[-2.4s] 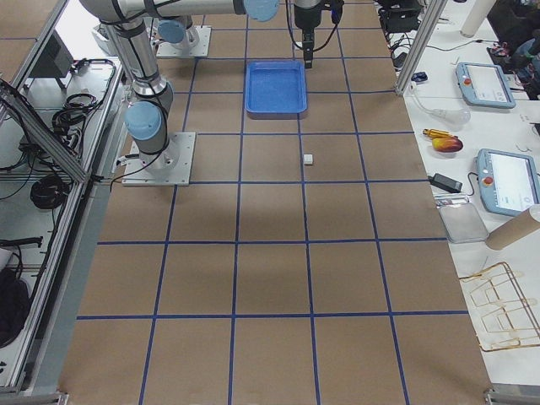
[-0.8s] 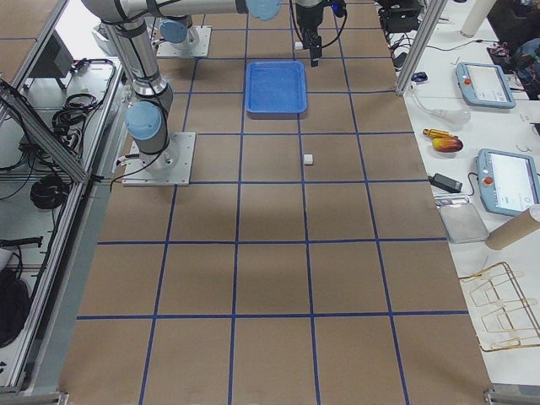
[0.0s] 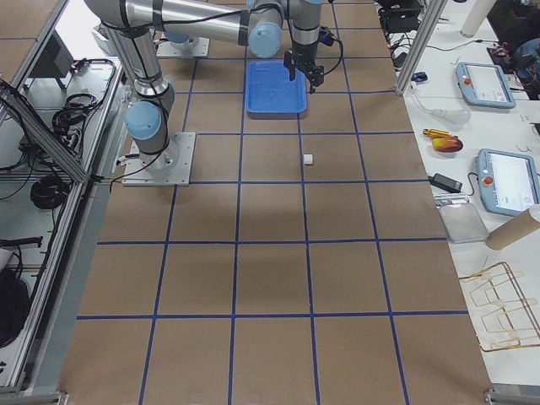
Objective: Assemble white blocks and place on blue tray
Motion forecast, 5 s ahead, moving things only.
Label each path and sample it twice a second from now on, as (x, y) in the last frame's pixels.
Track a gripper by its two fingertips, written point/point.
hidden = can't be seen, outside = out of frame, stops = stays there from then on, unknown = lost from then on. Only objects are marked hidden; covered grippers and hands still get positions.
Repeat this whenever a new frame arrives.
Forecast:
small white block: (308, 159) (308, 159) (308, 159) (308, 159) (308, 159) (308, 159) (308, 158) (309, 153) (311, 139) (307, 124) (303, 110)
small white block: hidden hidden hidden (299, 46) (300, 45) (303, 44) (299, 52) (289, 65) (278, 78) hidden hidden
robot's left gripper: (307, 21)/(307, 31) (301, 32)/(301, 42) (300, 38)/(300, 48) (299, 41)/(299, 50) (299, 45)/(299, 50) (302, 44)/(302, 48) (303, 50)/(304, 53) (290, 65)/(290, 69) (277, 79)/(278, 84) (275, 82)/(276, 87) (274, 83)/(275, 87)
robot's right gripper: (293, 82)/(311, 94) (291, 116)/(313, 124) (297, 138)/(320, 141) (297, 149)/(320, 149) (293, 154)/(315, 155) (294, 160)/(315, 161) (297, 161)/(312, 161) (305, 156)/(314, 156) (307, 140)/(316, 139) (303, 123)/(311, 123) (299, 109)/(307, 109)

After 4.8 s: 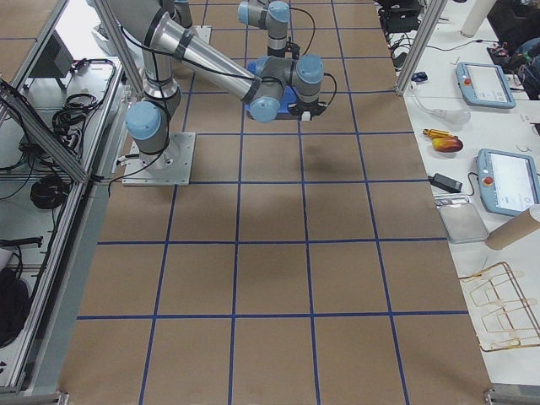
small white block: (305, 116) (299, 103) (294, 93) (288, 89) (284, 87) (282, 88) (281, 88) stops
robot's left gripper: (274, 83)/(275, 87) (275, 81)/(275, 87) (279, 72)/(280, 82) (282, 61)/(284, 72) (279, 67)/(279, 72) (276, 75)/(276, 75) (275, 78)/(275, 78) stops
robot's right gripper: (301, 116)/(310, 116) (295, 101)/(304, 101) (290, 94)/(299, 95) (285, 87)/(293, 87) (280, 89)/(288, 90) (278, 90)/(286, 90) (278, 91)/(285, 91) stops

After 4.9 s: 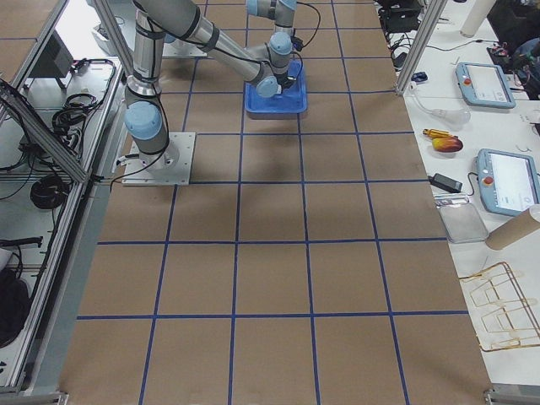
robot's left gripper: (276, 80)/(276, 80) (276, 80)/(276, 80) (276, 80)/(276, 80) (276, 80)/(276, 80) (275, 80)/(275, 80) (275, 81)/(275, 81) (275, 81)/(275, 81) (287, 69)/(287, 69) (297, 34)/(297, 34) outside outside
robot's right gripper: (274, 92)/(281, 92) (273, 91)/(280, 91) (271, 92)/(279, 92) (268, 88)/(287, 89) (273, 75)/(293, 78) (283, 57)/(305, 64) (283, 39)/(305, 49) (291, 35)/(309, 49) (296, 38)/(312, 52) (302, 40)/(317, 54) (306, 43)/(316, 59)

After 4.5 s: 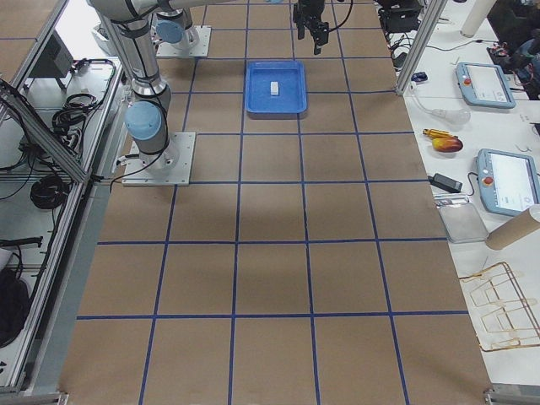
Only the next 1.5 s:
robot's right gripper: (302, 40)/(317, 54) (306, 43)/(316, 59) (310, 48)/(317, 63) (311, 48)/(317, 64)

